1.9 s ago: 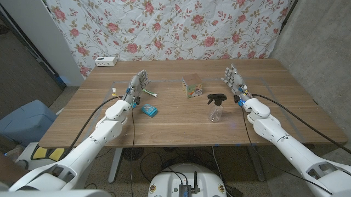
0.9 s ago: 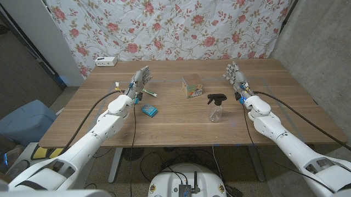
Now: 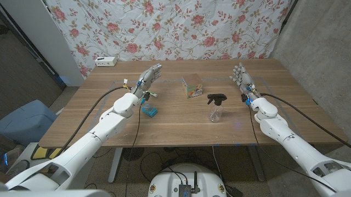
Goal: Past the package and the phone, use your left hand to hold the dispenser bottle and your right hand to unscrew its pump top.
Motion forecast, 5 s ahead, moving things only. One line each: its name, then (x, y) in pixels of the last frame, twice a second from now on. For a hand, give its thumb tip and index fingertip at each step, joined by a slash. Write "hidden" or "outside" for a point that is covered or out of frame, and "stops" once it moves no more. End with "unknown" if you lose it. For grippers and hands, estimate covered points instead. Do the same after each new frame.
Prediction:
left robot hand: (160, 69)/(160, 64) (167, 69)/(165, 64) (175, 70)/(171, 64) (182, 73)/(179, 65) (185, 77)/(182, 68) (188, 82)/(185, 72) (190, 87)/(188, 76) (192, 92)/(191, 80) (195, 98)/(195, 84) (197, 102)/(199, 88) (200, 106)/(203, 91)

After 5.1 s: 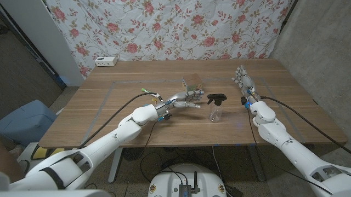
clear spray bottle with black trigger top: (217, 108) (217, 108) (217, 108) (217, 108) (217, 108) (217, 107) (218, 106) (219, 106) (218, 102) (218, 99) (217, 94)
left robot hand: (200, 107)/(203, 92) (204, 109)/(208, 95) (208, 112)/(213, 97) (211, 113)/(216, 98) (214, 114)/(218, 99) (215, 114)/(220, 101) (217, 114)/(222, 104) (218, 114)/(224, 106) (218, 111)/(223, 103) (219, 108)/(223, 98) (219, 104)/(221, 94)
right robot hand: (239, 72)/(242, 65) (240, 74)/(243, 67) (241, 75)/(243, 69) (242, 76)/(244, 70) (243, 77)/(245, 71) (244, 78)/(247, 72) (245, 79)/(248, 73) (246, 80)/(250, 74) (247, 80)/(250, 74) (246, 78)/(249, 72) (245, 75)/(247, 69)

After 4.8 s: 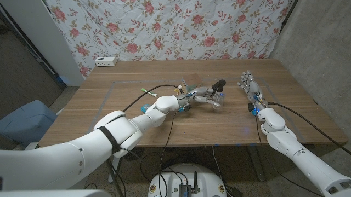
clear spray bottle with black trigger top: (218, 96) (216, 91) (215, 87) (213, 83) (211, 81) (210, 79) (209, 78) (208, 80) (210, 80) (212, 81) (215, 83)
left robot hand: (219, 105)/(223, 95) (217, 102)/(219, 92) (216, 98)/(218, 88) (214, 94)/(217, 84) (213, 92)/(215, 82) (211, 90)/(213, 80) (211, 89)/(212, 80) (210, 90)/(211, 80) (211, 91)/(212, 81) (213, 92)/(215, 82) (216, 94)/(218, 84)
right robot hand: (245, 76)/(248, 70) (244, 72)/(247, 66) (240, 69)/(243, 63) (236, 66)/(239, 60) (233, 63)/(235, 57) (230, 60)/(232, 55) (230, 58)/(231, 55) (229, 60)/(230, 57) (228, 63)/(230, 58) (228, 68)/(230, 59) (228, 73)/(230, 60)

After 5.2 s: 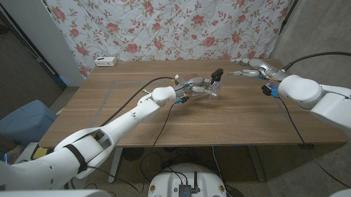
left robot hand: (217, 95)/(219, 85) (217, 97)/(220, 86) (218, 97)/(221, 87) (219, 97)/(222, 86) (219, 96)/(223, 86) (219, 95)/(223, 86) (219, 95)/(224, 85) stops
right robot hand: (228, 74)/(230, 60) (228, 77)/(229, 62) (228, 77)/(229, 63) (228, 76)/(230, 65) (227, 75)/(230, 68) (226, 74)/(229, 70) (224, 73)/(228, 71) (223, 73)/(228, 71) (224, 73)/(230, 71) (225, 73)/(232, 72) (227, 73)/(235, 73)

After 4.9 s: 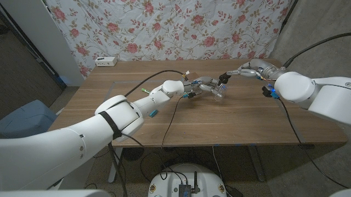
right robot hand: (227, 73)/(235, 73) (226, 73)/(235, 74) (225, 73)/(233, 75) (223, 72)/(232, 74) (222, 72)/(230, 74) (220, 72)/(228, 75) (220, 73)/(227, 75) (220, 75)/(227, 74) (221, 77)/(226, 72) (222, 78)/(226, 72) (223, 79)/(226, 73)

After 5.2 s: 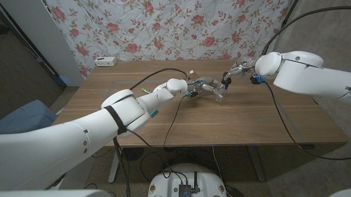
right robot hand: (224, 80)/(226, 73) (226, 80)/(226, 73) (227, 80)/(226, 74) (228, 80)/(226, 74) (229, 79)/(226, 75) (228, 78)/(225, 74) (227, 72)/(225, 70) (224, 69)/(226, 66) (225, 67)/(231, 63) (227, 61)/(237, 59) (229, 60)/(239, 57)

